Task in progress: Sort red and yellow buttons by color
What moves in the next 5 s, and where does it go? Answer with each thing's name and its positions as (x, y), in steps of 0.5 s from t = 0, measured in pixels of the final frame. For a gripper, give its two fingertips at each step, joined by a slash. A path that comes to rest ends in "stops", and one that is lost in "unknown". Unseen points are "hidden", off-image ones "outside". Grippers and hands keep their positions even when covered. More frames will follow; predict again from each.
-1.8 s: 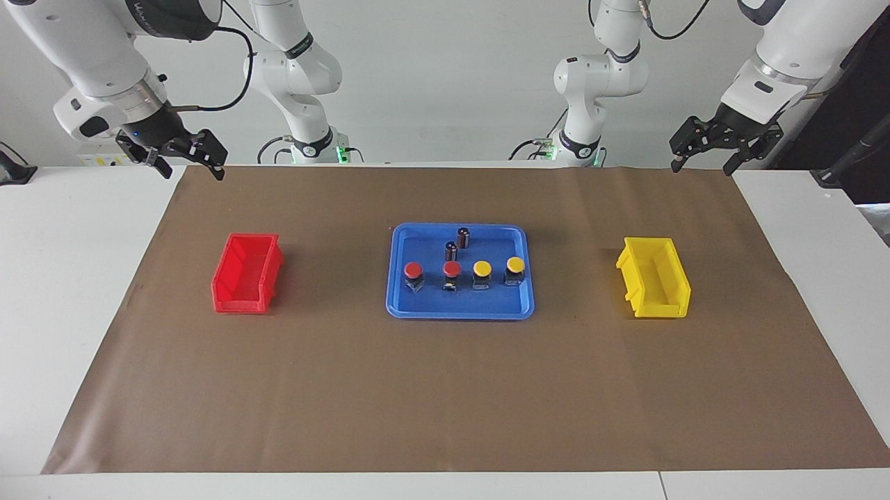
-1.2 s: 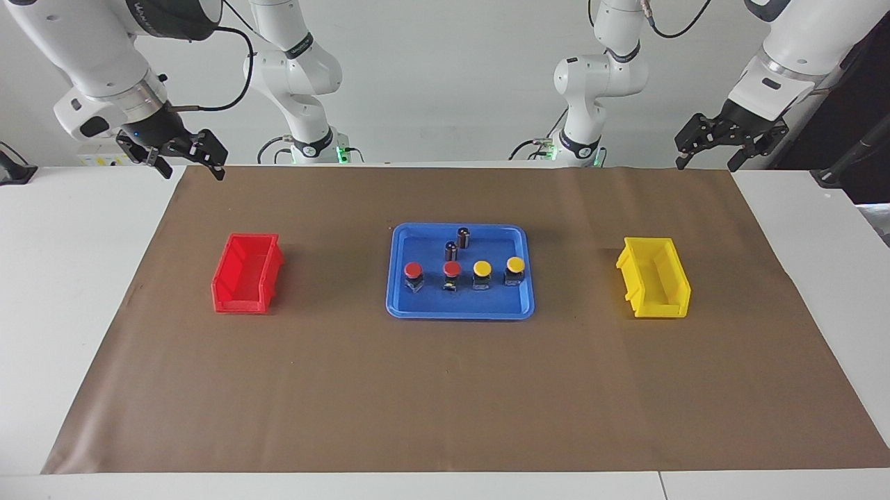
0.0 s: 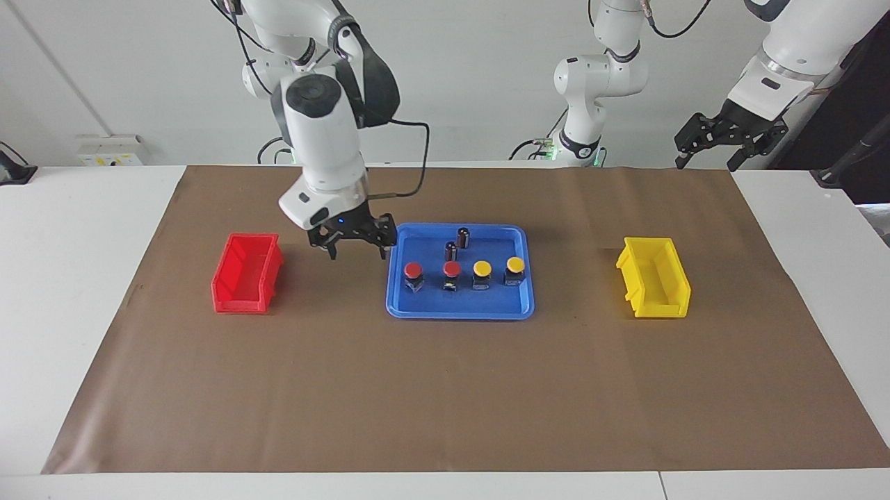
red button: (413, 276) (413, 276) (413, 276) (413, 276) (413, 276) (413, 276) (389, 273) (303, 263) (247, 260) stops
robot's left gripper: (683, 165)/(731, 167) (683, 165)/(731, 167) (682, 165)/(731, 167) (683, 157)/(732, 159) (683, 160)/(728, 156) (682, 159)/(728, 157) (682, 159)/(728, 157) (663, 184)/(707, 180) (523, 241)/(557, 235) (505, 263)/(533, 258) (505, 266)/(531, 262)
robot's right gripper: (337, 258)/(383, 258) (388, 283)/(428, 284) (392, 281)/(427, 282) (397, 279)/(428, 279) (402, 279)/(425, 279) (406, 279)/(422, 278) (386, 274)/(404, 275) (295, 265)/(314, 263) (225, 261)/(244, 258) (229, 264)/(248, 261) (239, 267)/(257, 264)

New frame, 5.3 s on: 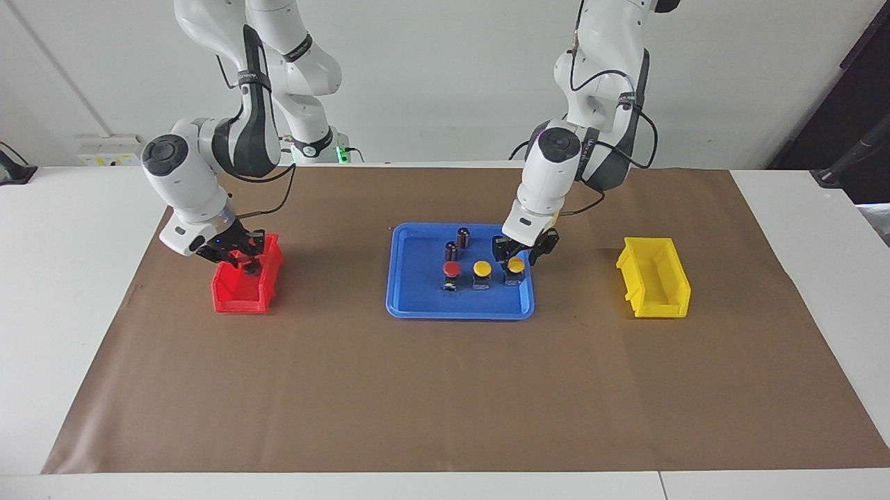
red button: (451, 276) (451, 276) (451, 276) (451, 276) (451, 276) (451, 276) (451, 276) (451, 276) (451, 276) (383, 266) (269, 252)
yellow button: (515, 271) (517, 267) (547, 250) (641, 250) (661, 254) (656, 257) (650, 259) stops
robot's left gripper: (504, 268)/(530, 264) (508, 270)/(524, 267) (530, 243)/(547, 240) (645, 244)/(663, 242) (663, 249)/(680, 250) (656, 252)/(672, 250) (646, 258)/(662, 257) (651, 259)/(666, 258) (647, 261)/(662, 260) (646, 260)/(673, 257) (645, 240)/(679, 235)
robot's right gripper: (237, 266)/(254, 263) (235, 265)/(252, 262) (229, 264)/(257, 258) (252, 258)/(294, 251) (407, 261)/(448, 261) (436, 272)/(474, 272) (437, 274)/(468, 275) (438, 275)/(465, 275) (441, 276)/(459, 276) (381, 267)/(400, 266) (239, 252)/(259, 250)

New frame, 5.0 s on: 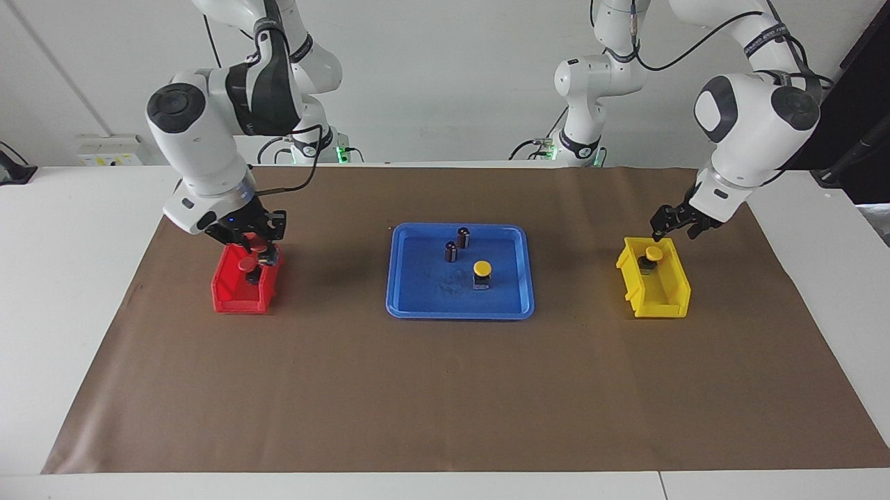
red button: (263, 251) (236, 267) (239, 274) (243, 276) stops
yellow button: (481, 275) (481, 275) (481, 275) (481, 275) (481, 275) (481, 275) (492, 274) (552, 274) (647, 278) (672, 288) (669, 285)
robot's left gripper: (639, 240)/(674, 235) (495, 250)/(532, 243) (469, 268)/(505, 261) (462, 270)/(497, 264) (470, 273)/(491, 269) (472, 275)/(493, 271) (475, 276)/(490, 273) (556, 270)/(574, 266) (667, 275)/(685, 273) stops
robot's right gripper: (236, 253)/(256, 250) (223, 267)/(242, 264) (228, 275)/(246, 271) (235, 278)/(253, 275) (236, 278)/(255, 275) (215, 273)/(258, 265) (205, 227)/(253, 222) (175, 178)/(226, 174) (163, 181)/(215, 179) stops

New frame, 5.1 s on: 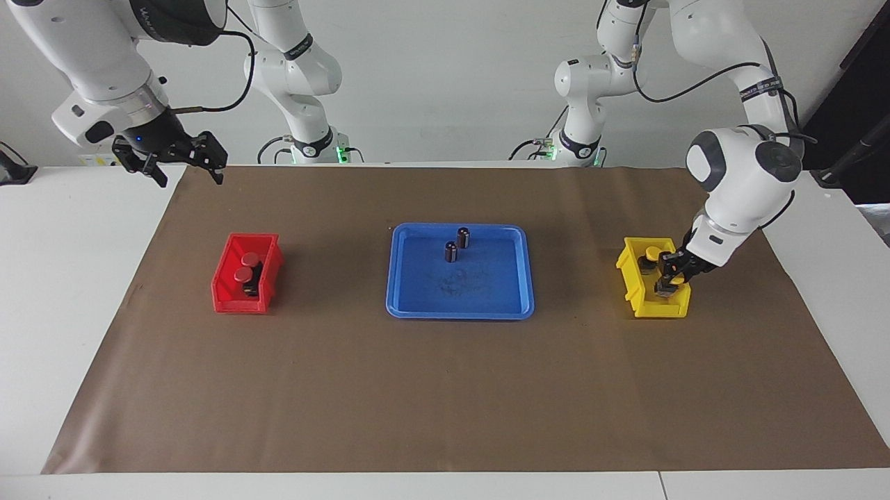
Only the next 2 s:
robot's left gripper: (666, 283)/(683, 281) (654, 285)/(670, 284) (653, 285)/(680, 283) (664, 254)/(706, 252) (672, 200)/(719, 200)

